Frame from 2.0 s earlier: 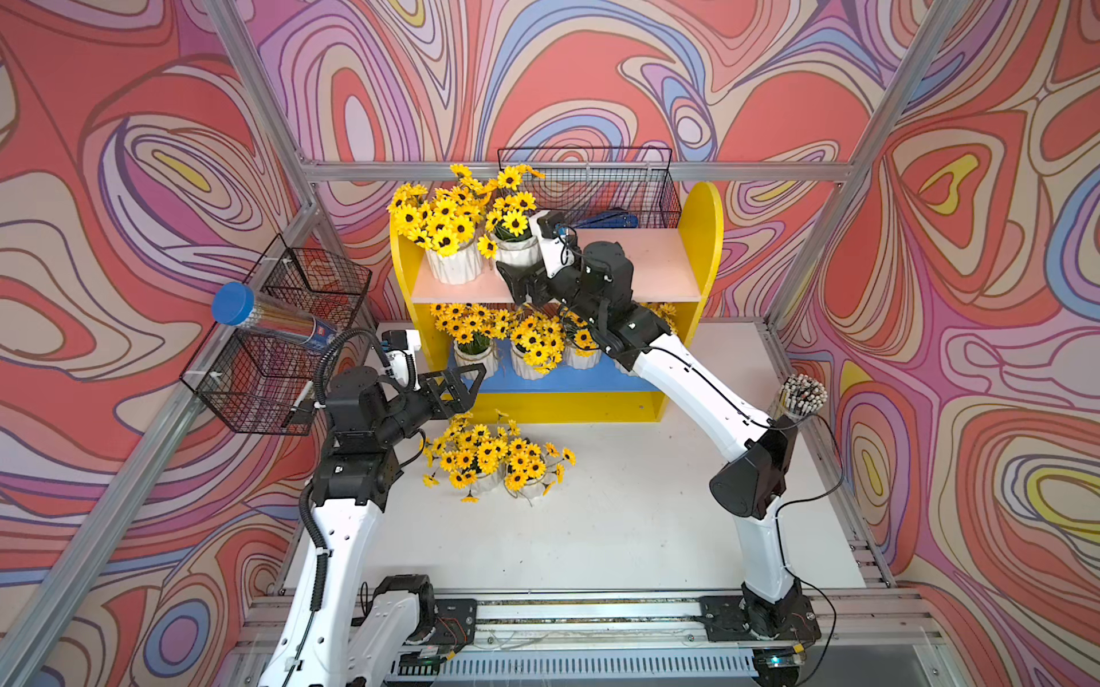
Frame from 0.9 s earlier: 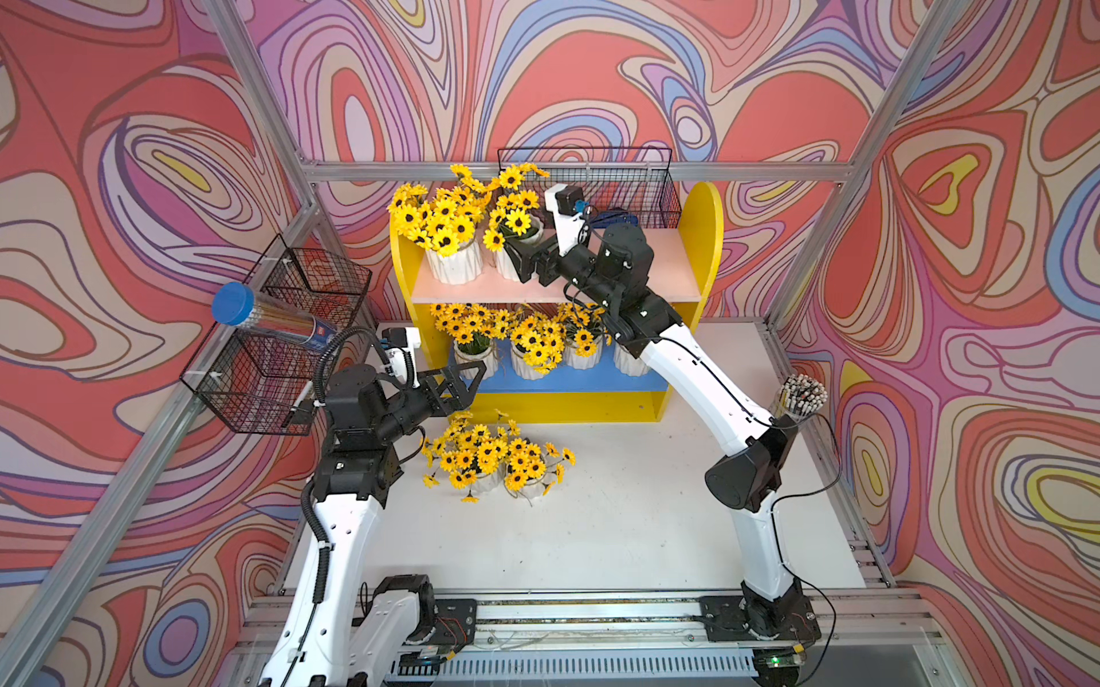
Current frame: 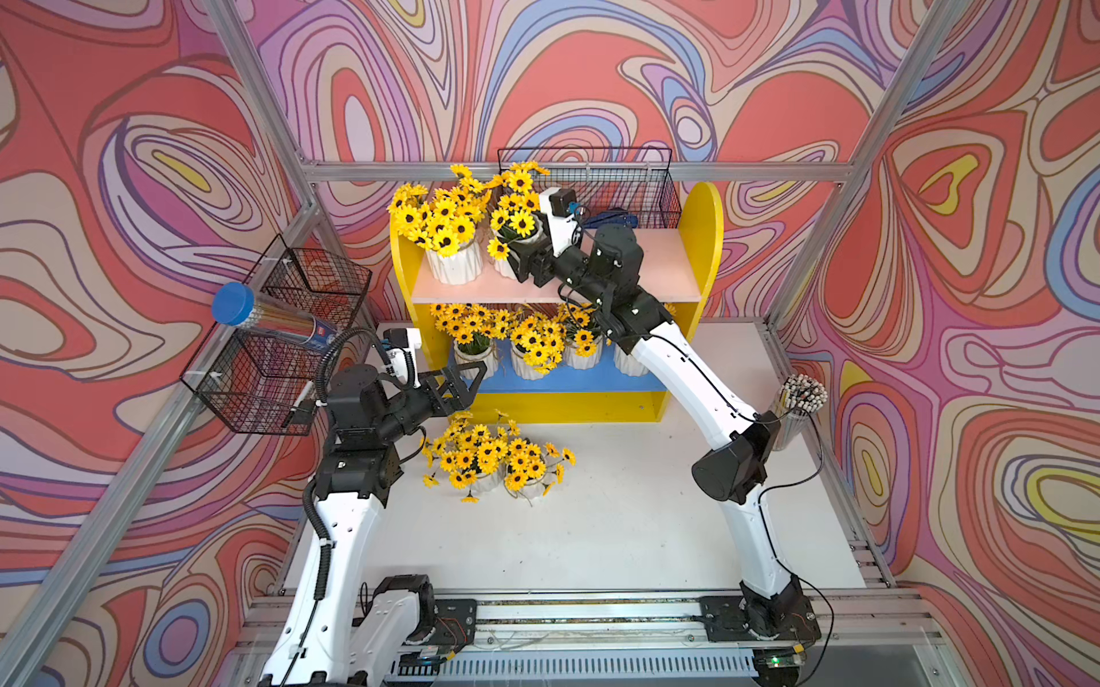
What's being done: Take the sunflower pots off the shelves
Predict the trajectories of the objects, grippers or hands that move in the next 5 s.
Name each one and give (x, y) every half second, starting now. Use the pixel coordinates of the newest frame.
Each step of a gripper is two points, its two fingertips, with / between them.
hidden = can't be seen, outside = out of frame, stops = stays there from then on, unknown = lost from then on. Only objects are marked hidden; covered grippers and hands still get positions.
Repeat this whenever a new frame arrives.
sunflowers in white pot: (517, 220) (519, 220) (522, 220) (528, 216) (544, 211) (552, 213) (573, 211) (586, 206) (596, 203) (591, 207) (594, 213)
sunflowers in white pot: (445, 228) (445, 228) (445, 228) (445, 228) (450, 228) (450, 229) (452, 230) (459, 231) stops
robot's left gripper: (455, 371)/(485, 365) (455, 371)/(484, 365) (454, 370)/(484, 364) (454, 369)/(483, 364) (454, 369)/(483, 363) (455, 369)/(483, 363) (455, 369)/(484, 363) (464, 333)/(496, 330) (477, 310)/(511, 304) (512, 287)/(548, 297) (521, 277)/(559, 286)
robot's right gripper: (500, 239)/(533, 216) (501, 240)/(534, 216) (507, 240)/(541, 217) (510, 238)/(545, 215) (527, 239)/(563, 214) (538, 236)/(577, 212) (557, 232)/(597, 211) (571, 222)/(613, 205) (581, 219)/(621, 204) (575, 223)/(614, 208) (571, 232)/(609, 217)

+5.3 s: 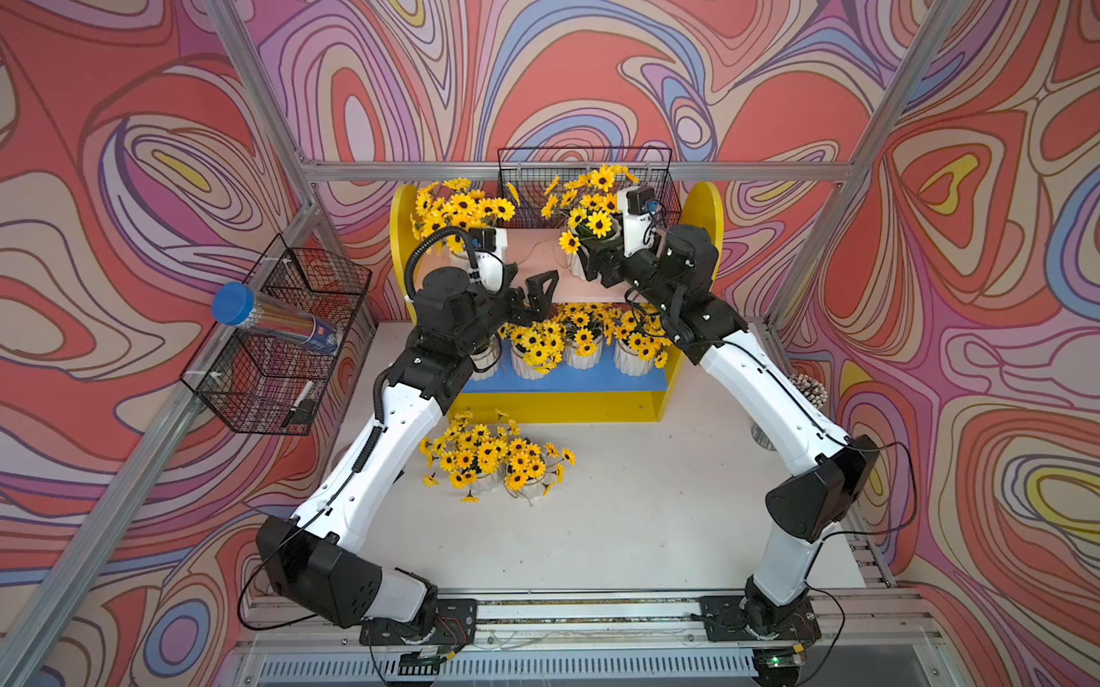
sunflowers in white pot: (595, 216) (602, 222) (616, 223) (631, 221) (641, 223) (642, 245) (612, 333) (608, 398) (588, 423) (583, 428) (580, 427)
robot's left gripper: (518, 266)/(557, 274) (505, 260)/(548, 263) (496, 258)/(542, 261) (481, 257)/(527, 258) (483, 269)/(529, 274) (502, 302)/(544, 317) (498, 375)/(537, 394) (491, 407)/(530, 425) (483, 413)/(525, 431) stops
robot's right gripper: (576, 236)/(614, 221) (583, 240)/(621, 224) (598, 240)/(637, 226) (615, 236)/(656, 223) (620, 236)/(660, 222) (619, 261)/(659, 243) (599, 355)/(635, 329) (598, 421)/(630, 401) (578, 448)/(608, 431) (570, 445)/(600, 430) (569, 440)/(599, 426)

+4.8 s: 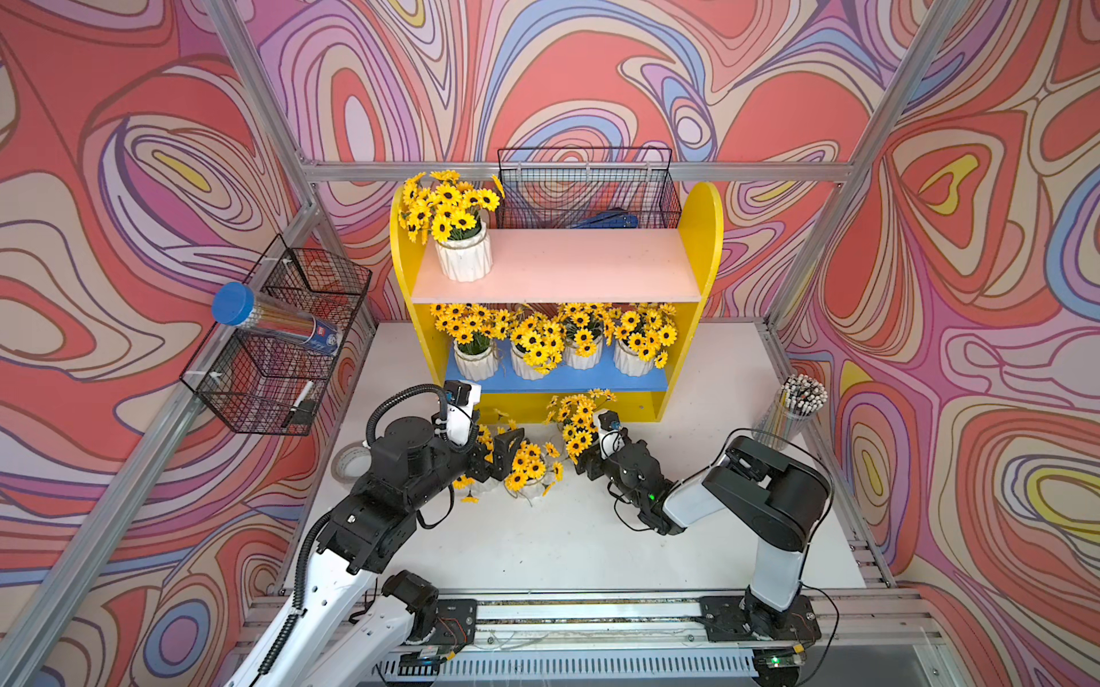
robot's left gripper: (480, 413)/(523, 431) (480, 413)/(523, 432) (480, 414)/(523, 432) (469, 402)/(516, 417) (445, 297)/(503, 304) (437, 261)/(494, 263) (443, 255)/(497, 261) (443, 249)/(498, 254) (438, 236)/(494, 240) stops
robot's right gripper: (568, 440)/(598, 425) (567, 450)/(601, 433) (578, 457)/(613, 441) (591, 474)/(626, 454) (605, 445)/(645, 426) (615, 428)/(657, 410) (615, 429)/(658, 410) (613, 431)/(655, 411) (608, 433)/(649, 412) stops

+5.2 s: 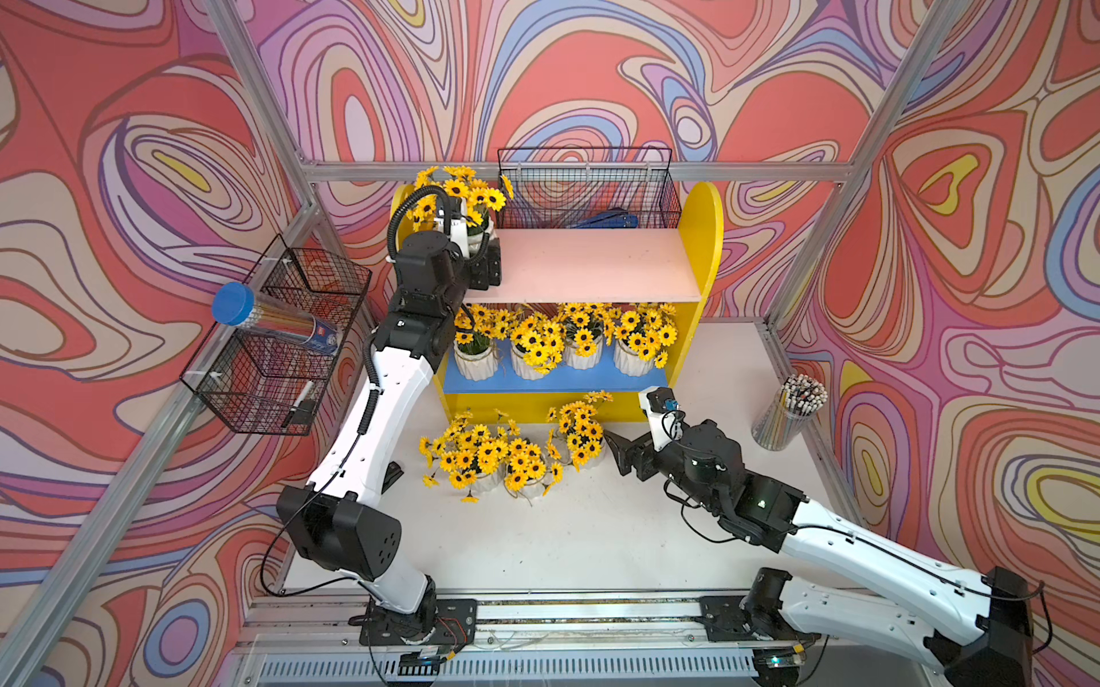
sunflowers in white pot: (461, 220) (481, 227) (516, 246) (574, 281) (622, 360) (644, 406) (655, 422) (654, 426) (649, 429) (643, 436) (645, 438)
robot's left gripper: (448, 235)/(498, 241) (465, 246)/(513, 256) (492, 252)/(538, 267) (550, 295)/(594, 325) (594, 368)/(631, 405) (621, 413)/(653, 445) (636, 437)/(668, 466) (638, 435)/(671, 461) (635, 433)/(669, 456) (626, 438)/(663, 461) (625, 454)/(660, 483)
robot's right gripper: (605, 432)/(643, 411) (602, 409)/(643, 388) (621, 391)/(665, 377) (670, 369)/(717, 372) (708, 371)/(757, 385) (746, 374)/(792, 398) (740, 380)/(784, 404) (730, 379)/(773, 400) stops

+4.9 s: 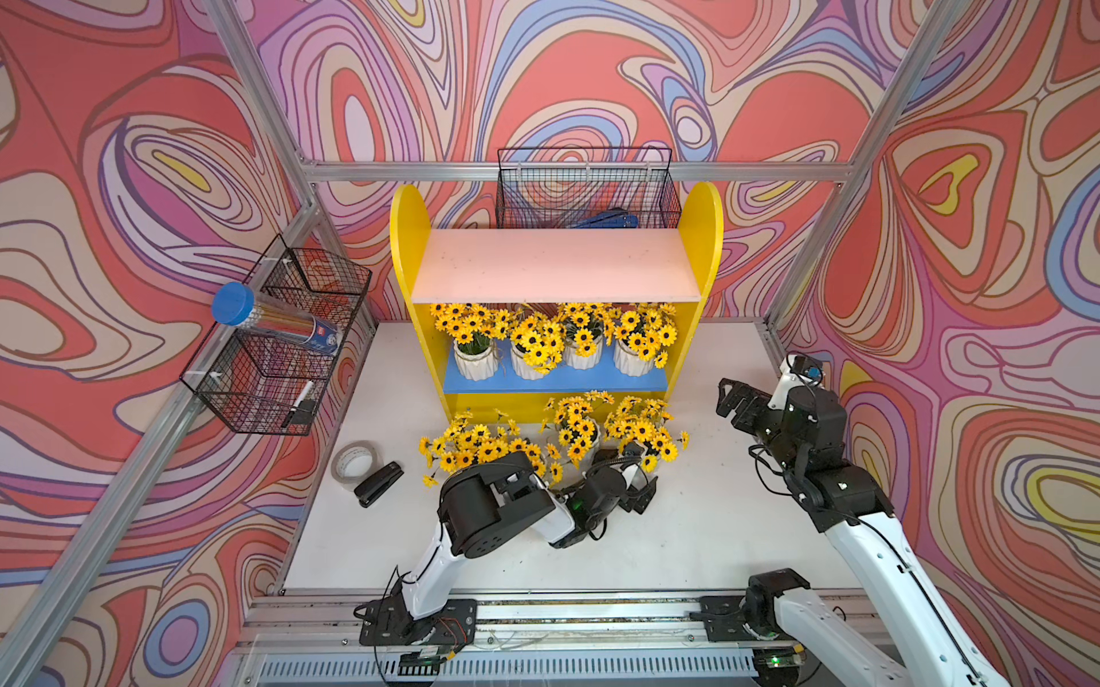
sunflowers in white pot: (644, 438) (648, 440) (648, 440) (648, 440) (642, 431) (634, 422) stops
sunflowers in white pot: (469, 455) (469, 455) (469, 455) (469, 455) (469, 454) (468, 452) (466, 444) (467, 435) stops
sunflowers in white pot: (533, 467) (533, 467) (529, 465) (522, 457) (524, 448) (524, 444) (525, 443) (526, 443) (526, 442) (526, 438) (526, 433)
robot's left gripper: (623, 451)/(658, 479) (611, 477)/(642, 504) (550, 491)/(552, 492) (520, 492)/(522, 493) (523, 476)/(524, 476) (505, 490)/(506, 490) (478, 492)/(480, 492) (487, 468)/(489, 468) (511, 488)/(512, 488) (530, 470)/(532, 469) (532, 458)/(533, 457)
robot's right gripper: (723, 381)/(766, 397) (721, 382)/(763, 397) (733, 425)/(734, 426) (688, 482)/(689, 482) (657, 475)/(658, 475) (646, 450)/(647, 450) (650, 437)/(651, 437) (656, 442)/(656, 443) (657, 446)/(658, 446) (659, 442)/(660, 442) (666, 436)/(667, 437)

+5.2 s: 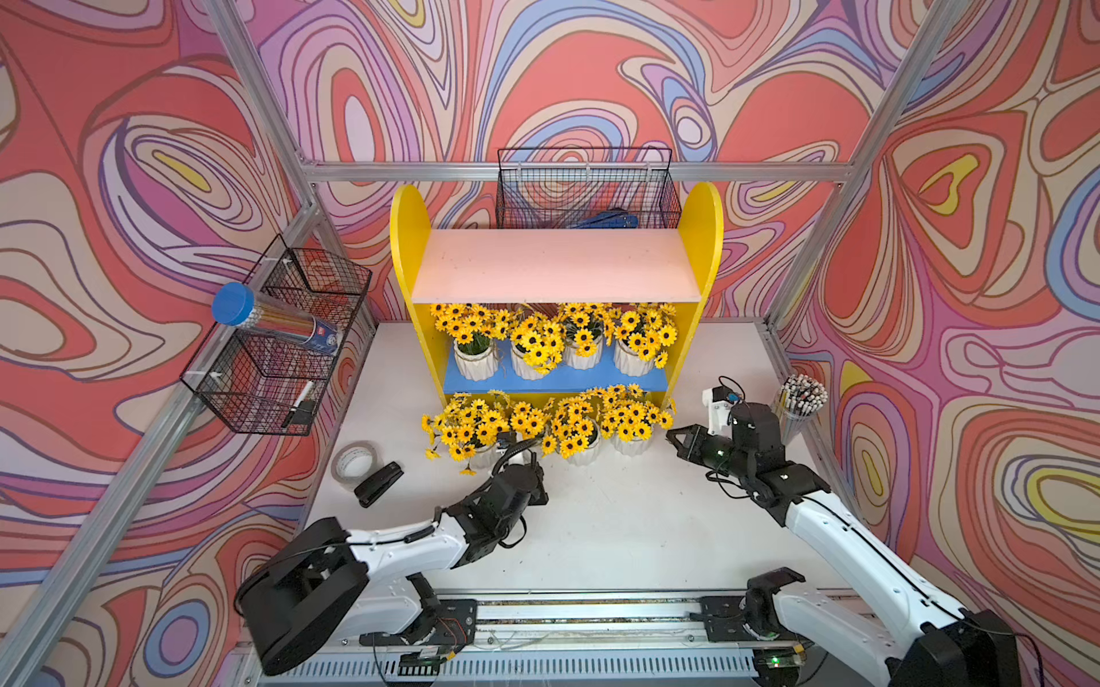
robot's left gripper: (537, 464)/(538, 464) (523, 471)/(538, 474) (468, 398)/(519, 409) (458, 388)/(504, 394) (462, 394)/(507, 402) stops
robot's right gripper: (668, 433)/(668, 433) (675, 415)/(677, 415) (653, 387)/(668, 390) (612, 382)/(649, 381) (607, 377)/(648, 375) (611, 362)/(653, 361) (614, 347)/(655, 348) (616, 344)/(652, 343) stops

